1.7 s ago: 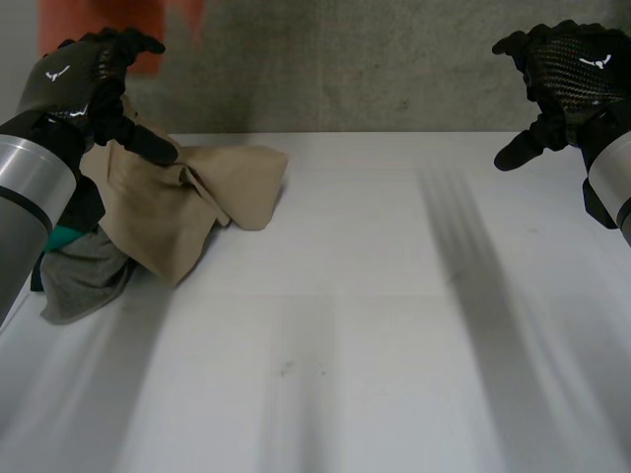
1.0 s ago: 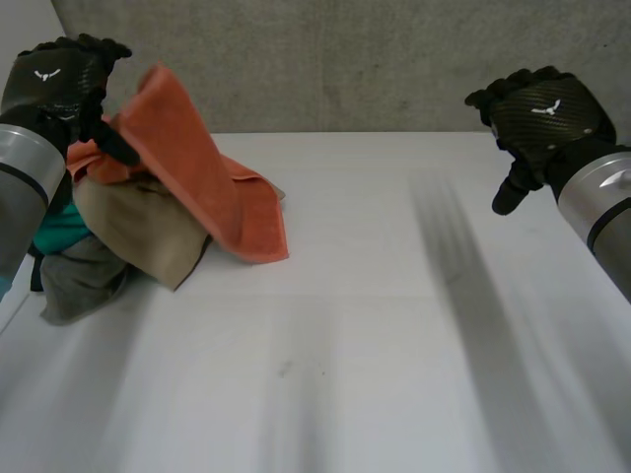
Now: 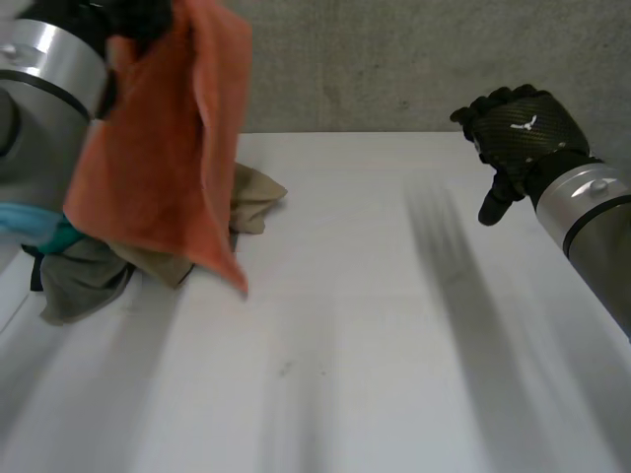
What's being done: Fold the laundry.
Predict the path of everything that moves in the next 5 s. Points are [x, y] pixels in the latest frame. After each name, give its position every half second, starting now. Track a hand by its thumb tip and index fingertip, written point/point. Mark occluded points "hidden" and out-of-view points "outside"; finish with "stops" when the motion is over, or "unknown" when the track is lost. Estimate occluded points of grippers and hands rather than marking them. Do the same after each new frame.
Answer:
orange towel: [163, 143] [222, 192] [282, 241] [365, 231] [366, 235] [366, 264] [372, 266] [393, 251] [424, 194] [446, 167] [455, 186]
left robot hand: [153, 34]/[168, 8] [219, 90]/[233, 60] [285, 146]/[298, 112] [292, 205]/[306, 164] [302, 217]/[326, 156] [294, 301]/[326, 246] [270, 303]/[291, 255] [256, 237]/[263, 215] [237, 168]/[241, 150] outside [295, 229]/[307, 140]
right robot hand: [484, 221]/[453, 118] [425, 253]/[411, 176] [365, 284]/[369, 235] [472, 192]/[457, 156] [466, 211]/[445, 169] [467, 278]/[441, 237] [486, 291]/[463, 251] [533, 254]/[501, 211] [590, 126]/[562, 88] [553, 76]/[541, 47] [489, 133]/[458, 84]

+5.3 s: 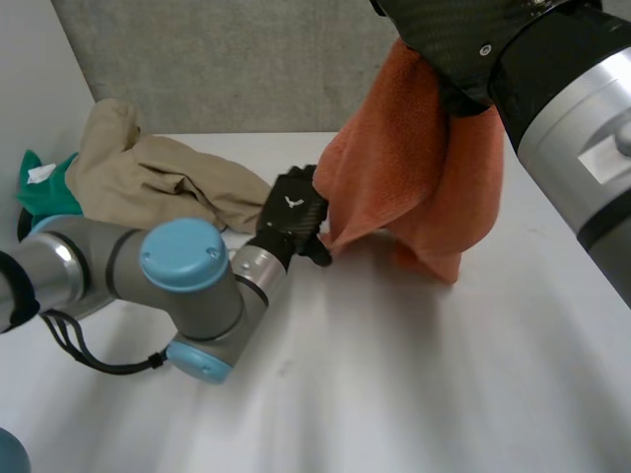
orange towel: [419, 163] [424, 212] [399, 236] [393, 232] [400, 207] [407, 182] [403, 128] [392, 95] [382, 223] [412, 252] [427, 197]
left robot hand: [327, 261]/[323, 177] [268, 233]/[276, 201] [251, 227]/[268, 191] [233, 203]/[252, 162] [214, 168]/[232, 120] [195, 132]/[212, 78] [187, 76]/[198, 35] [188, 59]/[195, 36] [202, 255]/[221, 215] [193, 307]/[220, 256] outside
right robot hand: [452, 108]/[409, 44] [559, 113]/[527, 69] [526, 171]/[502, 138] outside outside outside outside outside [586, 281]/[566, 246] [615, 276]/[599, 244] outside

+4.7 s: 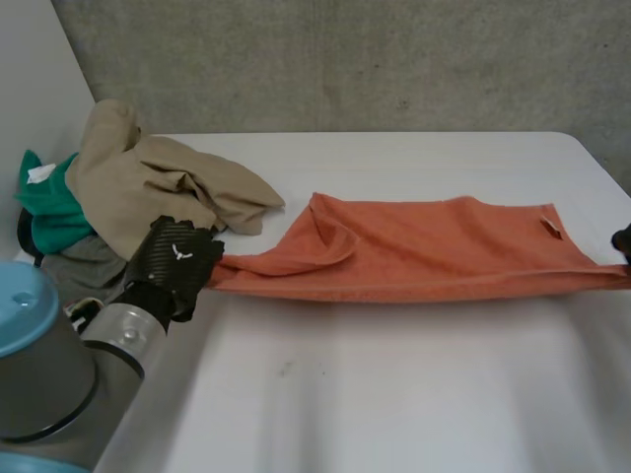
orange towel: [429, 254] [426, 159] [424, 64] [419, 217] [439, 330] [449, 286] [449, 288] [456, 292] [442, 299] [393, 300] [409, 305]
left robot hand: [187, 313]/[217, 258] outside outside [251, 239]/[272, 195] [209, 399]/[240, 365] [278, 239]/[293, 207] [272, 227]/[293, 185] [269, 249]/[293, 198] [251, 258]/[279, 192] [237, 264]/[264, 193] [266, 274]/[296, 199]
right robot hand: [629, 274]/[616, 242] outside outside [601, 235]/[586, 203] outside [629, 246]/[622, 223] outside outside outside [377, 337]/[321, 274] [525, 335]/[488, 291]

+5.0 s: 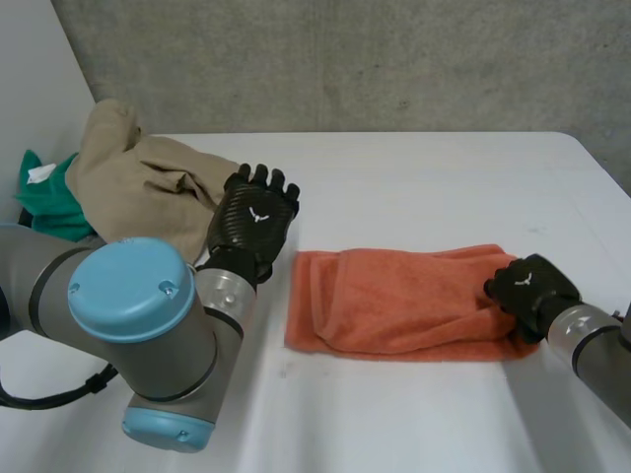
orange towel: [409, 305] [388, 305] [367, 305] [349, 305] [346, 304] [342, 304] [352, 282] [415, 252] [470, 235] [461, 239] [566, 197]
left robot hand: [266, 274]/[296, 199] [282, 299]/[306, 222] [298, 325]/[317, 244] [314, 340]/[333, 256] [332, 318]/[370, 226] [350, 295]/[408, 195] [356, 283]/[418, 180] [360, 275]/[423, 170] [364, 274]/[426, 168] [363, 278]/[425, 174] [360, 276]/[420, 173]
right robot hand: [525, 335]/[488, 291] [476, 340]/[443, 284] [428, 344]/[398, 277] [389, 348]/[363, 272] [386, 351]/[367, 277] [382, 354]/[371, 282] [403, 287]/[391, 239] [470, 229]/[455, 198] [523, 211]/[501, 182] [516, 225]/[480, 190] [612, 178]/[621, 148]

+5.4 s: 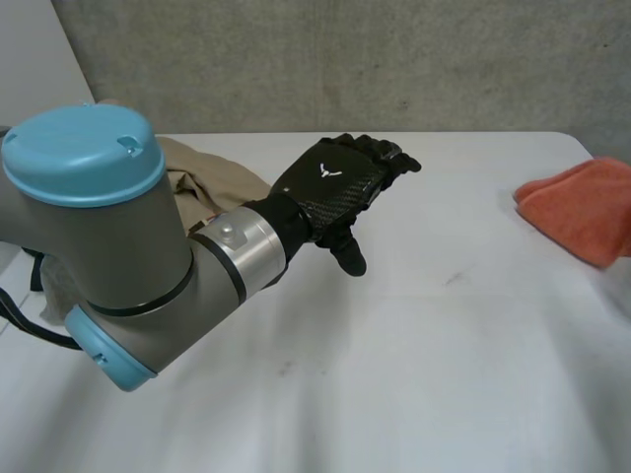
orange towel: [587, 209] [596, 223] stops
khaki shorts: [164, 193] [164, 193] [164, 193] [190, 171] [235, 189] [327, 333] [327, 333] [316, 323] [307, 291] [402, 296] [406, 307]
green cloth: [89, 207] [89, 207] [89, 207] [105, 204] [122, 204] [138, 211] stops
left robot hand: [359, 272]/[418, 168] [374, 270]/[438, 161] [375, 235]/[437, 113] [283, 160]/[318, 86] [230, 136]/[252, 89] [288, 293]/[342, 204] [188, 347]/[233, 277] [178, 307]/[210, 261] [234, 188]/[264, 123] [409, 246]/[458, 161] [303, 341]/[337, 252]
right robot hand: outside outside outside outside [518, 284]/[475, 200] [515, 276]/[476, 183] [444, 352]/[381, 259] [446, 348]/[388, 260] [474, 319]/[430, 228] [546, 259]/[523, 164] [539, 317]/[482, 242]

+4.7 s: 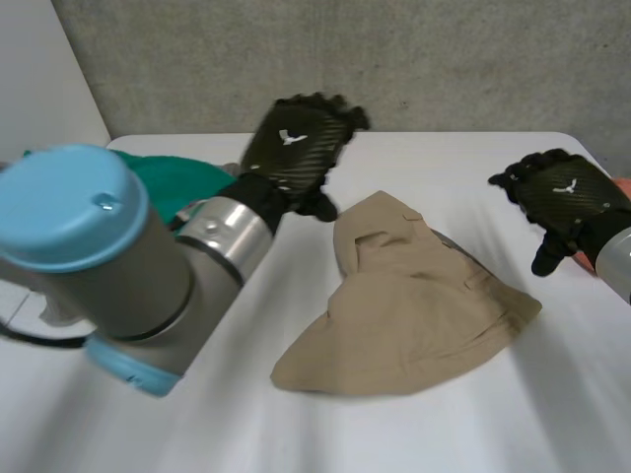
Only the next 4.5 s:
khaki shorts: [406, 307] [406, 307] [402, 307] [402, 306] [403, 305] [392, 261] [408, 245] [397, 122] [371, 143] [359, 302]
left robot hand: [333, 216]/[367, 123] [283, 424]/[317, 338] [304, 371]/[323, 320] [285, 391]/[314, 325] [289, 383]/[315, 326] [271, 252]/[290, 210] [253, 183]/[270, 145] outside [254, 283]/[276, 241] [250, 396]/[267, 373]
right robot hand: [537, 272]/[491, 180] [540, 348]/[475, 283] [517, 322]/[480, 288] [522, 303]/[488, 267] [522, 302]/[490, 263] [557, 235]/[521, 195] [552, 182]/[516, 144] outside [460, 258]/[438, 221] [507, 355]/[466, 313]

